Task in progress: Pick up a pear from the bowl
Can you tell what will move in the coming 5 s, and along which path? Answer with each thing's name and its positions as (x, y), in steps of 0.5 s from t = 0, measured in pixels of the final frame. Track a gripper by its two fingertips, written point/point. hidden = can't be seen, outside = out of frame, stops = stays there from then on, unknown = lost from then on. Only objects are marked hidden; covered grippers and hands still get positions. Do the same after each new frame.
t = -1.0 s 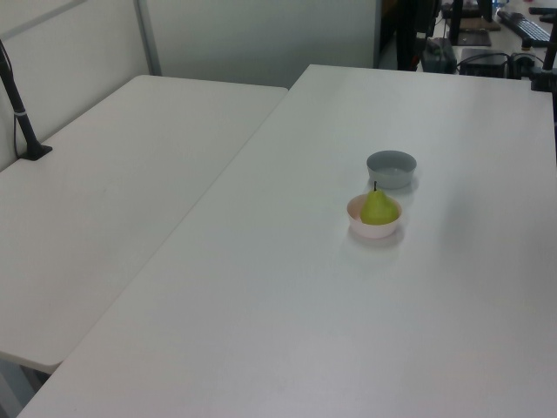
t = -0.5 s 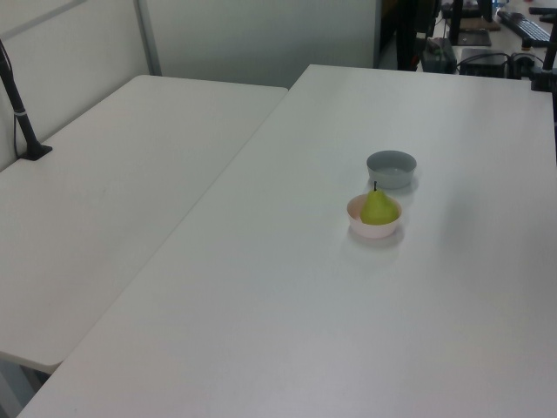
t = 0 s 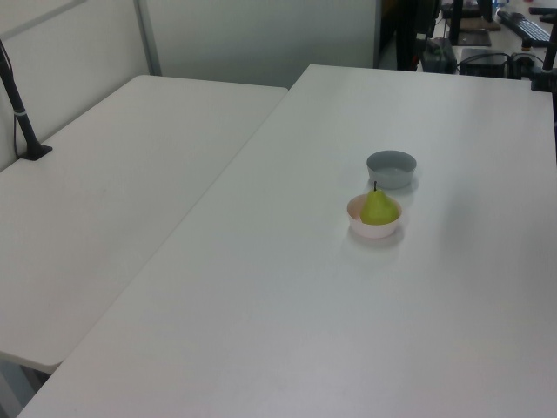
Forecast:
green pear: (379, 210) (379, 210) (379, 210) (379, 210) (379, 210) (379, 210) (379, 210) (377, 203) (378, 169) (393, 110) (406, 67)
gripper: (427, 38)/(419, 51) (424, 39)/(423, 53) (418, 70)/(427, 85) (398, 125)/(403, 143) (387, 166)/(392, 187) (382, 188)/(387, 210) (378, 201)/(383, 220) (377, 202)/(381, 217) (376, 161)/(378, 175) (394, 107)/(394, 119) (409, 58)/(408, 68)

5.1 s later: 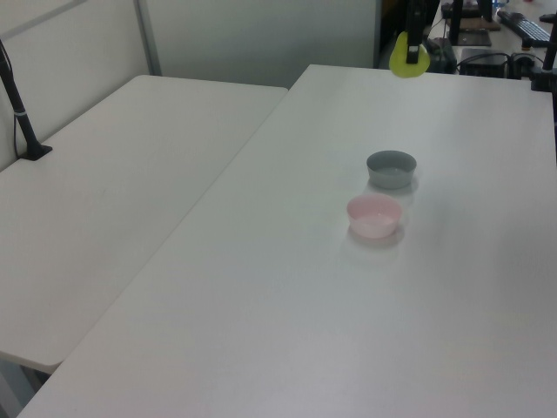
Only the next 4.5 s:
green pear: (409, 56) (399, 50) (378, 80) (372, 109) (372, 128) stops
gripper: (412, 54)/(411, 63) (400, 49)/(400, 57) (381, 80)/(378, 89) (375, 110)/(370, 119) (377, 127)/(372, 136) (378, 123)/(370, 134) (383, 90)/(373, 100) (422, 38)/(411, 45) (452, 20)/(438, 30) (441, 27)/(430, 40)

